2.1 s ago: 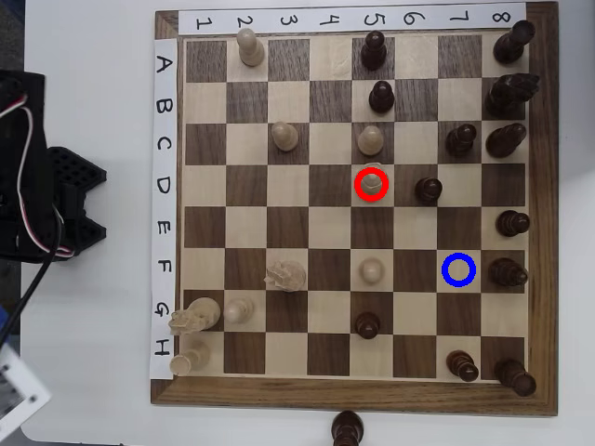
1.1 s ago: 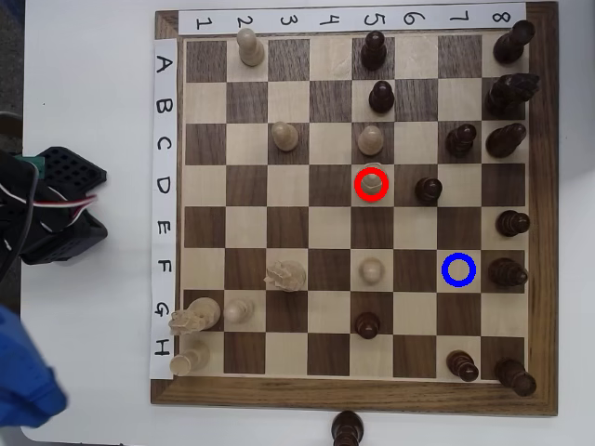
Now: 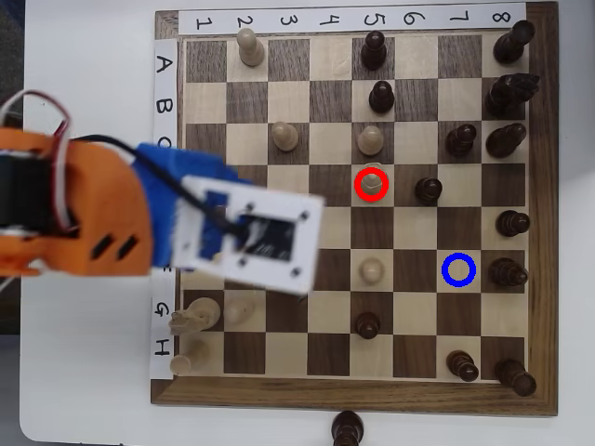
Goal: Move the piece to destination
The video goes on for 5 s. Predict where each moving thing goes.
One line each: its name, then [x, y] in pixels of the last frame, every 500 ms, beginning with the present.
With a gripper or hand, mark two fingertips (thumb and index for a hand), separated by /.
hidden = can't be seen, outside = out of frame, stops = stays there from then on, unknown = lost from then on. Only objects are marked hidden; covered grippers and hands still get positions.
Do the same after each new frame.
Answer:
gripper: [276, 204]/[276, 204] [324, 179]/[324, 179] [331, 160]/[330, 194] [355, 147]/[355, 196] [369, 148]/[369, 195] [368, 145]/[368, 190] [366, 148]/[367, 190] [384, 140]/[385, 182] [390, 141]/[391, 181] [392, 153]/[391, 169] [399, 161]/[398, 176]

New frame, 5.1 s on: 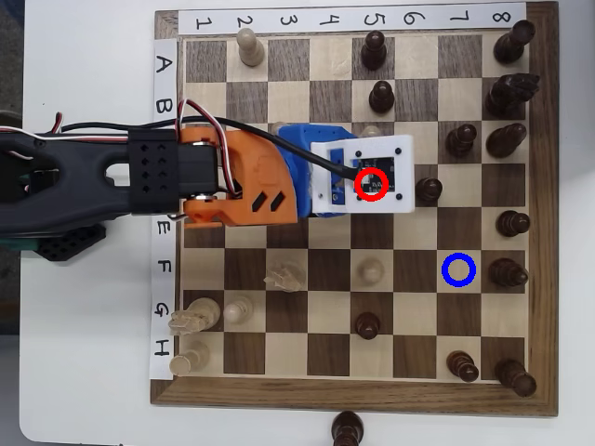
gripper: [403, 163]/[402, 179] [404, 167]/[403, 183] [413, 160]/[411, 178] [444, 172]/[442, 191] [488, 227]/[484, 245] [504, 260]/[499, 277] [512, 271]/[507, 287] [501, 272]/[496, 287] [497, 274]/[491, 289] stops

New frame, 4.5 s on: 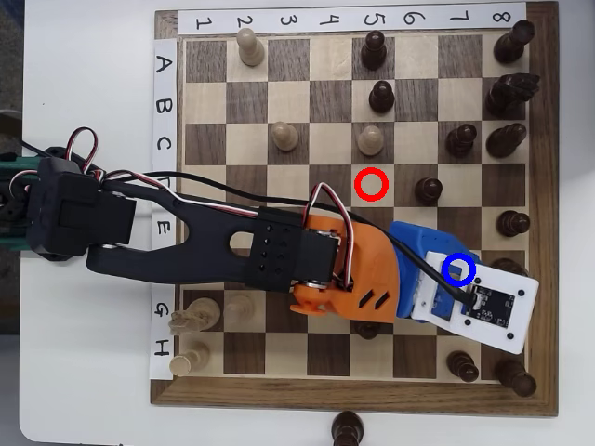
gripper: [498, 274]/[492, 289] [496, 273]/[491, 288] [498, 271]/[493, 286] [499, 271]/[494, 286] [500, 271]/[489, 302] [495, 255]/[481, 301] [512, 241]/[500, 290] [423, 271]/[422, 279] [241, 398]/[241, 398] [103, 423]/[103, 423] [74, 417]/[74, 417]

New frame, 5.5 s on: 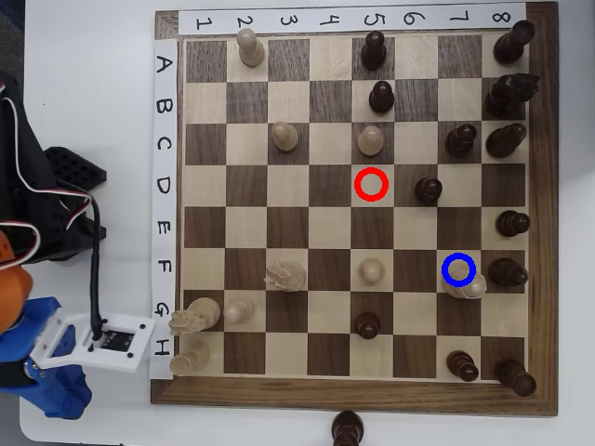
gripper: [84, 412]/[84, 412] [84, 414]/[84, 414] [69, 412]/[69, 412] [66, 404]/[66, 404] [68, 396]/[68, 396] [55, 396]/[55, 396] [50, 382]/[50, 382] [58, 361]/[58, 361] stops

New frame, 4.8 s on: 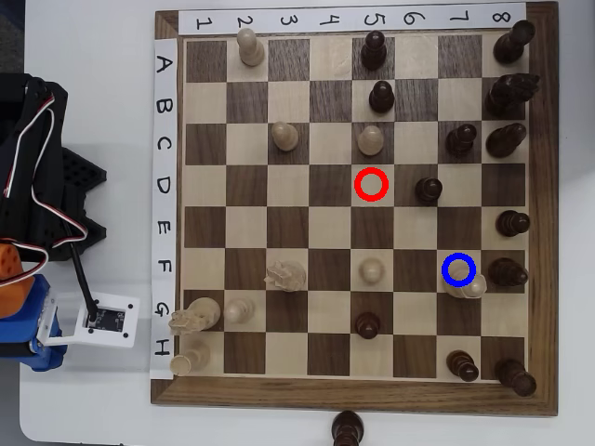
human hand: outside outside [4, 85]/[17, 84] [10, 85]/[26, 83] [15, 81]/[32, 82] [12, 76]/[28, 80] [6, 67]/[21, 73] outside outside outside outside

